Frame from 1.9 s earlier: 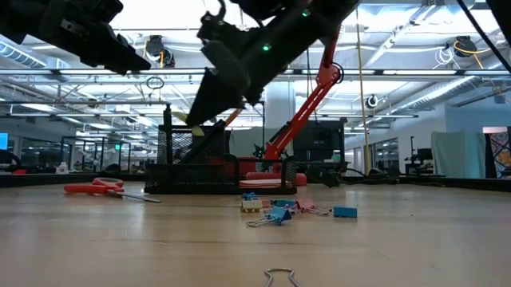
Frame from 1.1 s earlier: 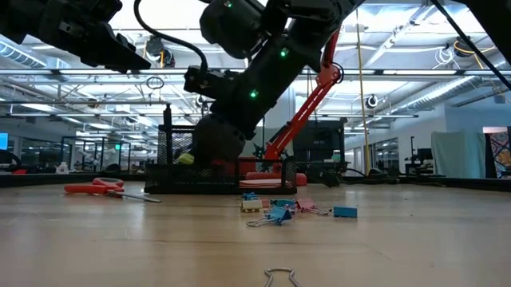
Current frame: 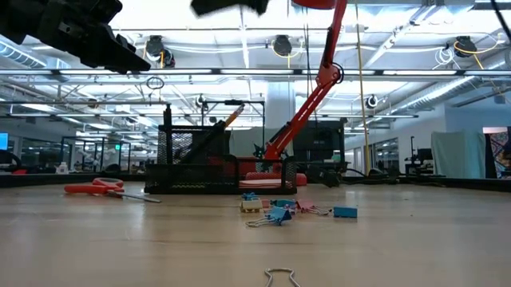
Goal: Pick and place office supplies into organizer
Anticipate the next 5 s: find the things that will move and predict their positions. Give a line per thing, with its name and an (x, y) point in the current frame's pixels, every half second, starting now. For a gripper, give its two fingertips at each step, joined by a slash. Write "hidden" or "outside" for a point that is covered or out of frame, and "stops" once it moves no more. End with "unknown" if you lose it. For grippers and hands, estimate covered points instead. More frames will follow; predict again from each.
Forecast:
robot's left gripper: (150, 67)/(148, 66) outside (113, 5)/(111, 4) (114, 4)/(112, 4) (114, 4)/(113, 3) (115, 8)/(114, 7) stops
robot's right gripper: (197, 10)/(200, 14) (258, 16)/(258, 16) (296, 67)/(296, 67) (361, 116)/(352, 122) (338, 97)/(314, 112) (301, 164)/(277, 171) (286, 149)/(264, 158) (267, 179)/(249, 185) (289, 206)/(268, 204) (277, 220)/(257, 215) (296, 236)/(275, 229)

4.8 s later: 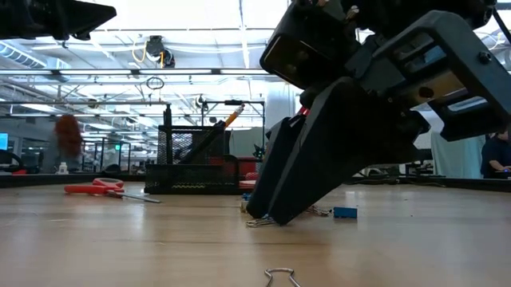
yellow binder clip: (189, 185) (189, 185) (189, 185) (189, 185) (189, 185) (189, 185) (182, 185) (176, 185) stops
blue binder clip: (270, 218) (269, 218) (269, 218) hidden hidden hidden hidden (197, 186) stops
black mesh desk organizer: (216, 164) (216, 164) (216, 164) (216, 164) (216, 164) (216, 164) (207, 164) (202, 164) stops
robot's right gripper: (289, 231)/(268, 225) (297, 238)/(279, 233) (298, 238)/(288, 236) (275, 156)/(267, 157) (208, 94)/(209, 95) (206, 113)/(208, 113) (188, 150)/(191, 149) (185, 144)/(192, 143) (186, 72)/(190, 76) outside outside

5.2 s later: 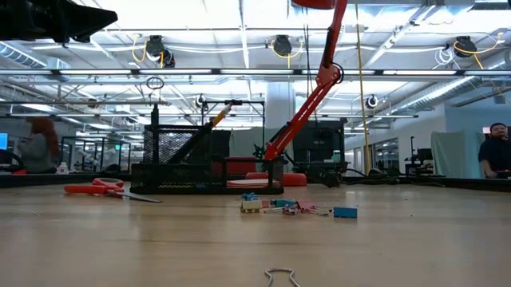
robot's right gripper: outside (294, 81)/(287, 92) (252, 123)/(260, 132) (257, 166)/(271, 174) (256, 164)/(271, 173) (252, 162)/(263, 169) (252, 158)/(258, 158) (254, 142)/(247, 144) (344, 169)/(325, 171) (358, 190)/(334, 187) (355, 199)/(333, 196)

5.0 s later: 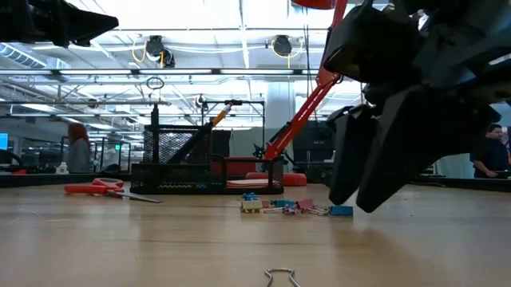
blue binder clip: (341, 210) (341, 210) (341, 210) (341, 210) (341, 210) (348, 213) (361, 217) (362, 217) (362, 217) (359, 216) (354, 215)
robot's right gripper: (355, 199)/(333, 196) (333, 190)/(318, 185) (345, 203)/(329, 200) (340, 198)/(324, 196) (342, 234)/(326, 228) (372, 237)/(352, 232) (424, 252)/(390, 248) (415, 241)/(380, 238) (387, 222)/(356, 216) (357, 211)/(333, 200) (361, 215)/(341, 207)

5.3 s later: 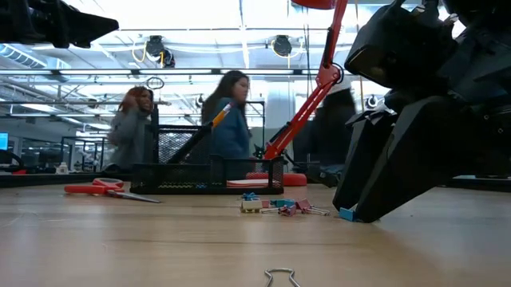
robot's right gripper: (361, 216)/(341, 207) (363, 218)/(343, 209) (358, 216)/(349, 212) (330, 173)/(330, 173) (318, 119)/(315, 121) (338, 108)/(330, 120) (347, 168)/(342, 175) (367, 247)/(361, 237) (368, 246)/(363, 237) (367, 246)/(366, 242) (376, 274)/(373, 264)

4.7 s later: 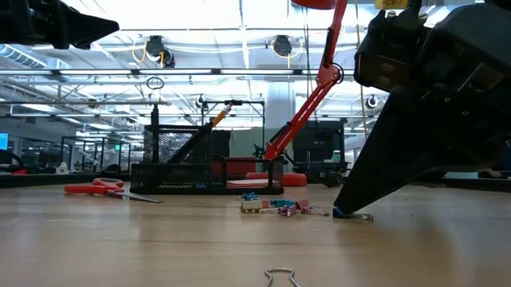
robot's right gripper: (370, 253)/(369, 247) (387, 283)/(382, 271) (394, 283)/(390, 277) (388, 249)/(383, 244) (358, 150)/(355, 149) (286, 116)/(285, 116) (184, 114)/(186, 114) (179, 132)/(181, 131) (181, 136)/(191, 133) (186, 87)/(192, 87) (230, 110)/(230, 110)

